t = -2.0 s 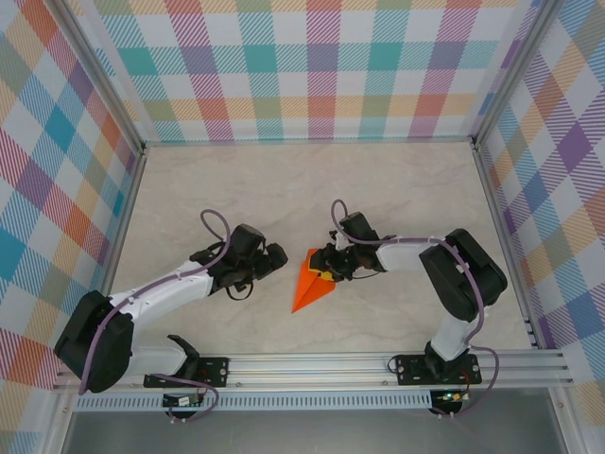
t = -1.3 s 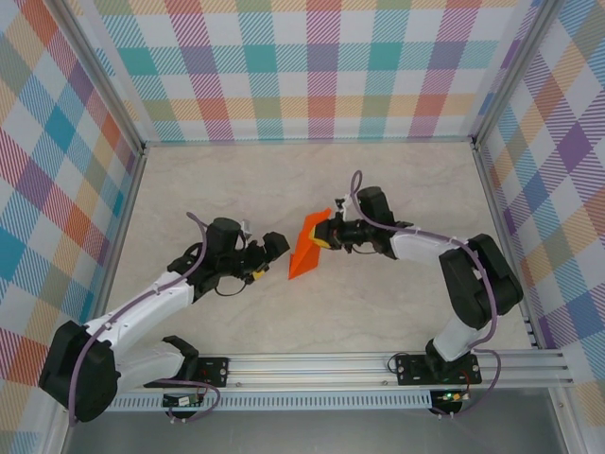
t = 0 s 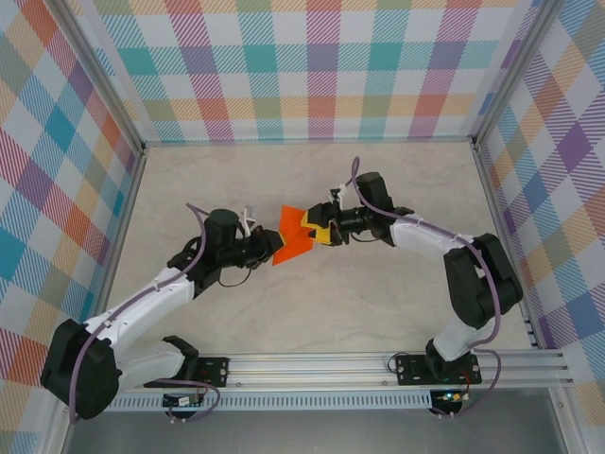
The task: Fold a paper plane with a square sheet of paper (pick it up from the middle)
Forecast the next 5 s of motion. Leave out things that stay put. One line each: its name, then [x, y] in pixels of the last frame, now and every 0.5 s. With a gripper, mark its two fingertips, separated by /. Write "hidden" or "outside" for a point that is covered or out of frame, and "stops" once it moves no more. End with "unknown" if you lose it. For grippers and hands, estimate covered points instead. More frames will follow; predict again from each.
orange folded paper: [294, 235] hidden [260, 253] [266, 253] [266, 252] [270, 258] [282, 268] [286, 267] [287, 266] stops
robot's left gripper: [284, 242]/[285, 241] [235, 247]/[237, 247] [252, 257]/[266, 260] [246, 248]/[276, 238] [213, 277]/[240, 257] [216, 280]/[242, 259] [230, 287]/[253, 266] [244, 283]/[264, 261] [261, 286]/[275, 271] [270, 279]/[280, 268] [278, 273]/[286, 263]
robot's right gripper: [302, 223]/[309, 234] [323, 232]/[345, 243] [333, 240]/[357, 251] [307, 255]/[327, 258] [261, 262]/[276, 262] [272, 276]/[285, 273] [280, 271]/[294, 269] [282, 269]/[295, 268] [287, 267]/[298, 269] [290, 263]/[299, 268] [291, 261]/[301, 266]

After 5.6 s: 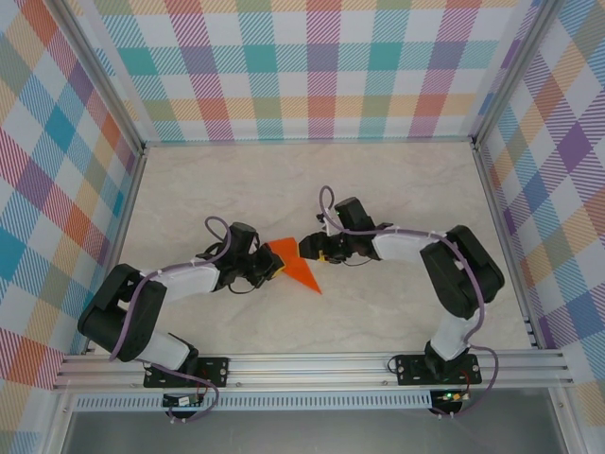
orange folded paper: [290, 262] [290, 261] [291, 260] [287, 262] [280, 267] [281, 273] stops
robot's left gripper: [284, 267]/[284, 267] [284, 264]/[284, 264] [284, 264]/[284, 264] [284, 264]/[284, 264] [253, 258]/[265, 244] [257, 279]/[265, 269] [266, 276]/[272, 270] [273, 275]/[277, 271] stops
robot's right gripper: [298, 254]/[311, 257] [296, 276]/[307, 264] [290, 282]/[298, 266] [293, 276]/[295, 272] [292, 276]/[292, 276] [285, 282]/[285, 282] [281, 286]/[282, 286] [280, 287]/[283, 286] [281, 288]/[286, 287] [286, 290]/[289, 289] [288, 294]/[290, 293]

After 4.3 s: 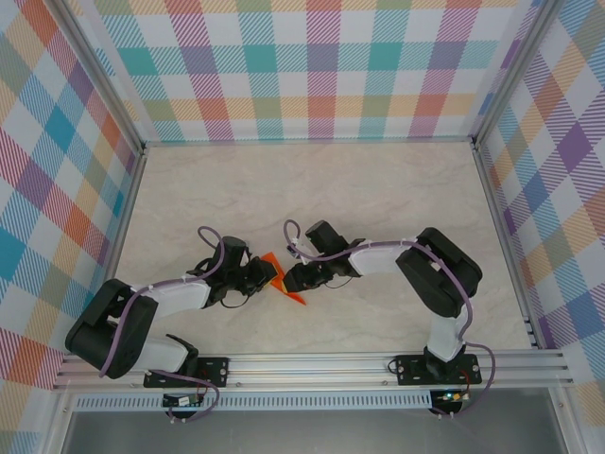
robot's right gripper: [284, 289]/[289, 288] [288, 293]/[290, 293] [288, 294]/[291, 294] [289, 296]/[291, 295] [290, 296]/[293, 296] [293, 298]/[296, 298] [296, 301]/[297, 301] stops

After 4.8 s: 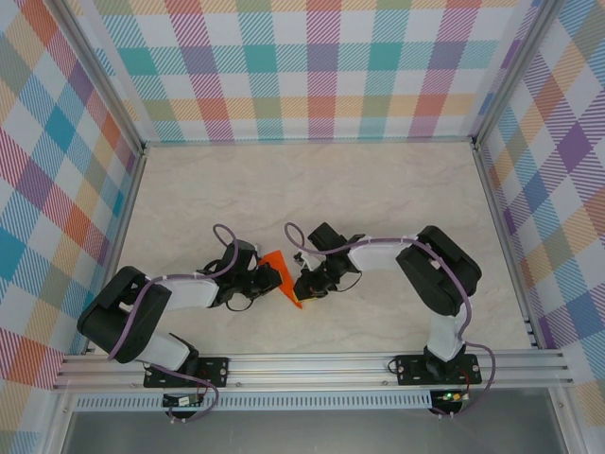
robot's left gripper: [281, 282]/[282, 281] [281, 282]/[281, 281] [280, 282]/[281, 281] [280, 276]/[281, 276] [281, 276]/[282, 276] [283, 270]/[284, 269] [284, 270]/[285, 269] [283, 271]/[284, 271] stops
robot's right gripper: [296, 300]/[298, 300] [299, 304]/[300, 304] [299, 303]/[299, 303] [302, 292]/[303, 292] [303, 297]/[304, 297] [302, 298]/[305, 297] [298, 292]/[303, 290] [297, 290]/[302, 288] [293, 283]/[297, 281] stops

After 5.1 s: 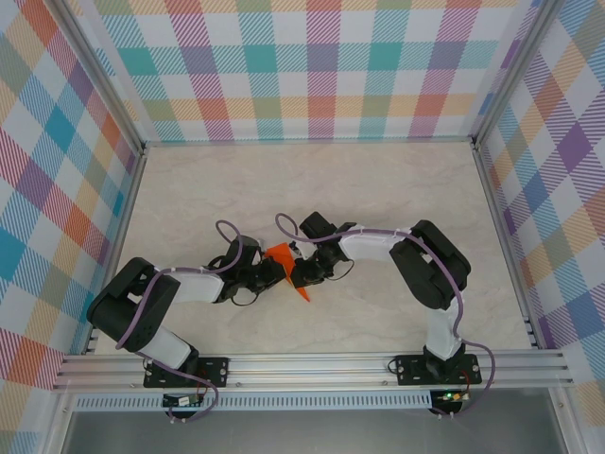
robot's right gripper: [294, 286]/[297, 286] [301, 292]/[305, 292] [303, 296]/[303, 296] [302, 297]/[303, 297] [302, 297]/[302, 297] [301, 297]/[303, 297] [297, 283]/[302, 282] [293, 296]/[294, 295] [293, 300]/[295, 300] [296, 288]/[303, 287] [299, 296]/[303, 296]

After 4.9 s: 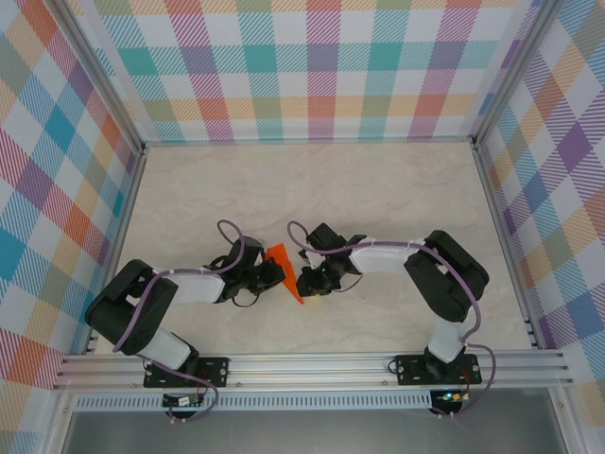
robot's right gripper: [299, 295]/[304, 295] [298, 298]/[300, 298] [297, 300]/[299, 299] [303, 292]/[303, 292] [301, 297]/[301, 297] [301, 302]/[301, 302] [299, 303]/[302, 302] [297, 301]/[300, 300] [298, 301]/[301, 300] [298, 294]/[304, 292] [289, 295]/[290, 295]

